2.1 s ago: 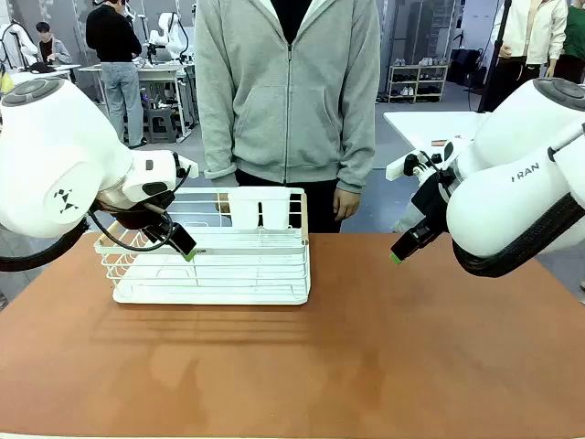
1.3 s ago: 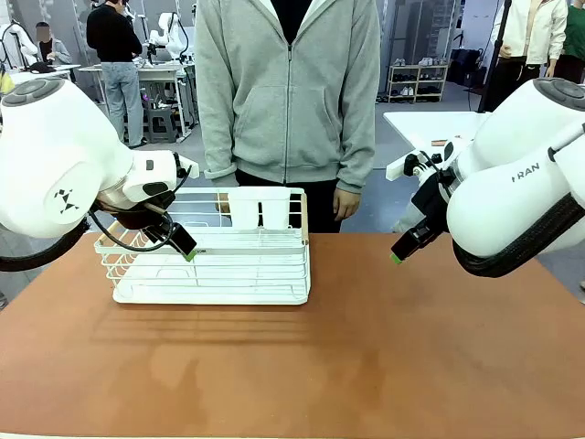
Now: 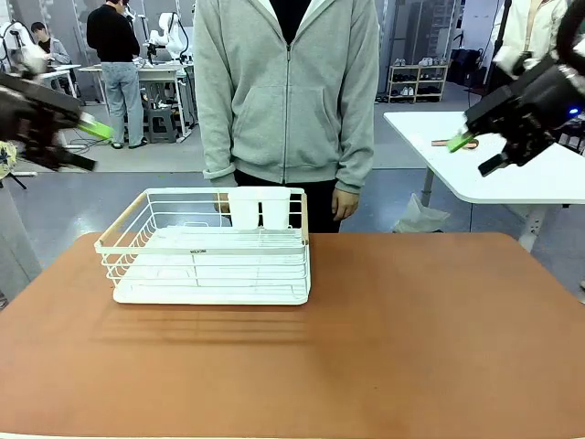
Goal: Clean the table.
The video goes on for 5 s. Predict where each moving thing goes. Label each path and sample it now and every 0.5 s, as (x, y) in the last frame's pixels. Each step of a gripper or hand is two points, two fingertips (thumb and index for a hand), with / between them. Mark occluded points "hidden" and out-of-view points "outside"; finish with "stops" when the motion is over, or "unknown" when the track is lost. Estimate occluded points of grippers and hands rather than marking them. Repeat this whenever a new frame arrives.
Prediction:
lint roller with peach handle: (456, 143) (456, 143) (456, 143) (456, 143) (456, 143) (456, 143) (456, 143) (455, 139) (454, 134) (437, 126) (356, 112)
hand on the left: (230, 209)/(229, 219) (230, 209)/(229, 219) (229, 209)/(228, 219) (228, 210)/(227, 219) (228, 213)/(226, 222) (229, 222)/(225, 231) (271, 215)/(267, 226) (313, 202)/(308, 213) (346, 188)/(339, 198) (368, 169)/(361, 178) (347, 126)/(345, 136)
hand on the right: (333, 213)/(335, 220) (333, 213)/(335, 220) (332, 213)/(334, 220) (331, 212)/(332, 219) (328, 207)/(330, 214) (321, 188)/(324, 197) (383, 160)/(383, 168) (428, 140)/(425, 148) (440, 131)/(435, 138) (434, 120)/(429, 128) (358, 103)/(363, 112)
robot's left gripper: (101, 135)/(89, 165) outside outside stops
robot's right gripper: (480, 172)/(452, 148) (562, 162)/(558, 109) outside outside stops

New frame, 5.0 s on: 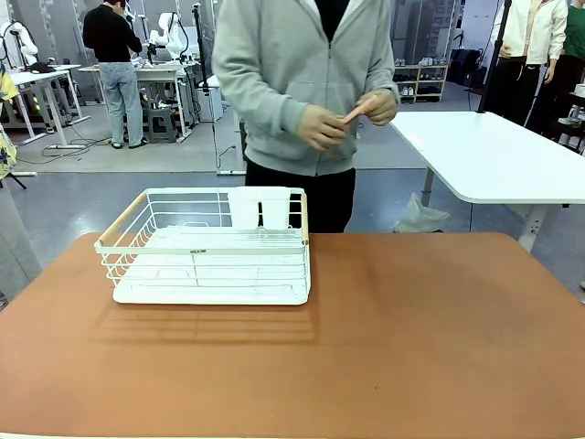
lint roller with peach handle: (356, 112) (313, 135) (351, 145) (423, 170) (431, 172) (433, 170) (426, 168) (429, 165) (433, 166) (438, 170) (440, 173)
hand on the left: (347, 126)/(345, 136) (301, 136)/(304, 145) (268, 155)/(280, 172) (233, 213)/(232, 223) (245, 212)/(243, 222) (243, 213)/(240, 223) (234, 216)/(233, 226) stops
hand on the right: (358, 103)/(363, 112) (313, 129)/(313, 142) (350, 138)/(350, 150) (421, 160)/(434, 163) (429, 162)/(443, 167) (431, 162)/(444, 166) (423, 157)/(434, 161) (426, 155)/(438, 159) (430, 155)/(441, 160) (435, 160)/(445, 164) (437, 164)/(443, 175)
robot's right gripper: outside outside outside outside outside outside (532, 185)/(513, 132) (487, 182)/(468, 131) (472, 181)/(458, 133) (460, 178)/(453, 155) (456, 168)/(456, 167)

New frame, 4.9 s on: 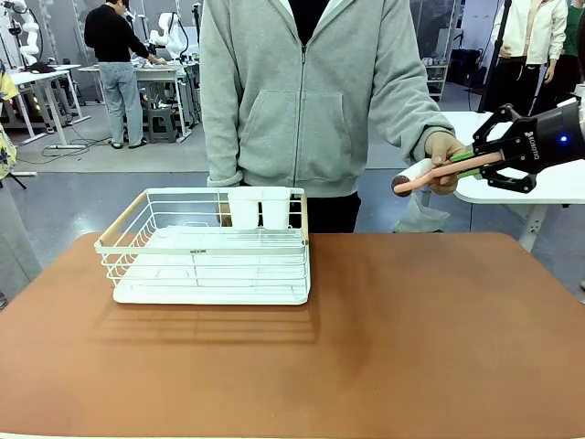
white wire dish rack: (210, 248) (210, 248) (210, 248) (210, 248) (210, 248) (210, 247) (210, 242) (237, 196) (271, 141) (297, 150) (297, 147)
hand on the left: (232, 217)/(231, 227) (231, 217)/(230, 227) (231, 218)/(229, 228) (224, 218)/(222, 228) (189, 215)/(186, 227) (145, 208)/(141, 227) (145, 202)/(141, 226) (174, 172)/(168, 193) (211, 136)/(203, 151) (223, 110)/(230, 139) (223, 112)/(229, 140)
hand on the right: (436, 162)/(444, 168) (440, 174)/(436, 203) (376, 221)/(370, 227) (349, 226)/(349, 232) (323, 227)/(322, 236) (312, 232)/(314, 248) (304, 229)/(314, 246) (329, 190)/(338, 211) (363, 143)/(368, 167) (376, 120)/(378, 151) (367, 115)/(368, 146)

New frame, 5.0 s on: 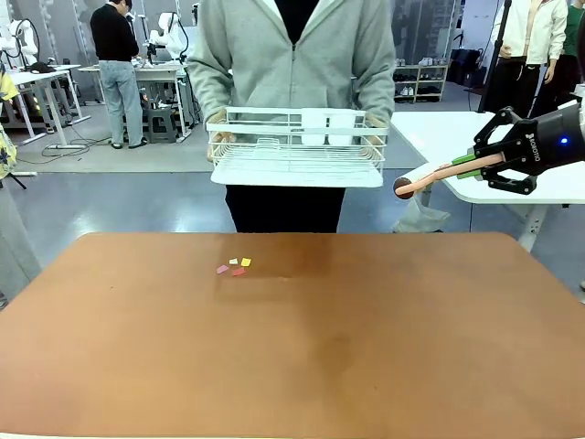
lint roller with peach handle: (441, 175) (440, 175) (419, 179) (355, 200) (346, 213) (335, 225) (303, 251) (305, 255) (306, 257) (303, 256) (273, 261)
white wire dish rack: (297, 147) (275, 140) (284, 136) (301, 137) (299, 138) (293, 140) (290, 142) stops
hand on the left: (223, 112)/(229, 140) (207, 110)/(214, 136) (220, 105)/(226, 128) (236, 104)/(238, 129) (234, 104)/(235, 129) (228, 106)/(230, 131) (224, 107)/(227, 133) (222, 109)/(228, 133) stops
hand on the right: (367, 115)/(368, 146) (340, 112)/(342, 139) (352, 109)/(353, 135) (367, 109)/(367, 134) (365, 109)/(366, 135) (360, 110)/(361, 136) (357, 111)/(358, 136) stops
robot's right gripper: (459, 175)/(456, 164) (459, 175)/(456, 164) (441, 169)/(436, 158) (368, 195)/(362, 187) (363, 204)/(357, 196) (353, 216)/(347, 209) (315, 244)/(309, 238) (319, 244)/(313, 238) (323, 248)/(318, 242) (320, 249)/(314, 243) (296, 251)/(290, 245)

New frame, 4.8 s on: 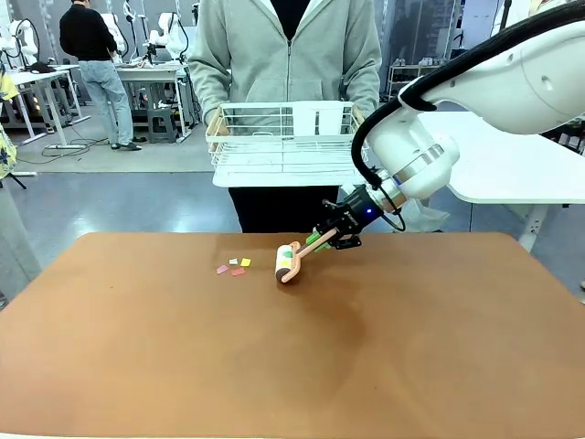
lint roller with peach handle: (299, 257) (235, 268) (206, 269) (235, 260) (301, 245) (356, 234) (357, 235) (339, 231) (333, 235) (322, 241) (311, 246)
pink paper scrap: (222, 269) hidden hidden hidden hidden (332, 228) (334, 230) (317, 225) (312, 228) (301, 234) (289, 240)
robot's right gripper: (313, 250)/(307, 244) (250, 262)/(244, 255) (207, 265)/(201, 259) (222, 244)/(216, 237) (305, 223)/(299, 216) (373, 227)/(367, 220) (372, 228)/(366, 221) (354, 223)/(349, 217) (347, 227)/(342, 221) (347, 227)/(342, 221) (324, 235)/(319, 230)

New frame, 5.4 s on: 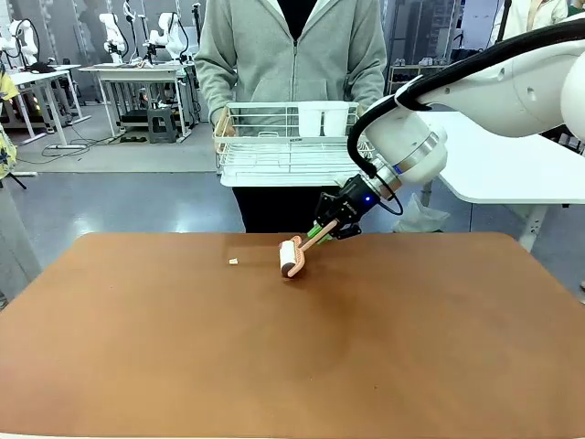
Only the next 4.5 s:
lint roller with peach handle: (302, 251) (263, 254) (225, 257) (203, 251) (214, 233) (273, 222) (381, 219) (454, 238) (495, 257) (500, 262)
red paper scrap: hidden hidden hidden (188, 250) (199, 233) (256, 225) (363, 227) (435, 250) (473, 271) (478, 275)
yellow paper scrap: hidden hidden hidden (185, 242) (194, 224) (248, 218) (346, 225) (415, 247) (452, 263) (456, 266)
robot's right gripper: (314, 242)/(309, 237) (284, 245)/(278, 240) (237, 251)/(231, 245) (215, 245)/(209, 239) (228, 221)/(222, 216) (277, 215)/(270, 210) (398, 202)/(390, 198) (470, 214)/(460, 213) (517, 237)/(505, 235) (517, 241)/(505, 239)

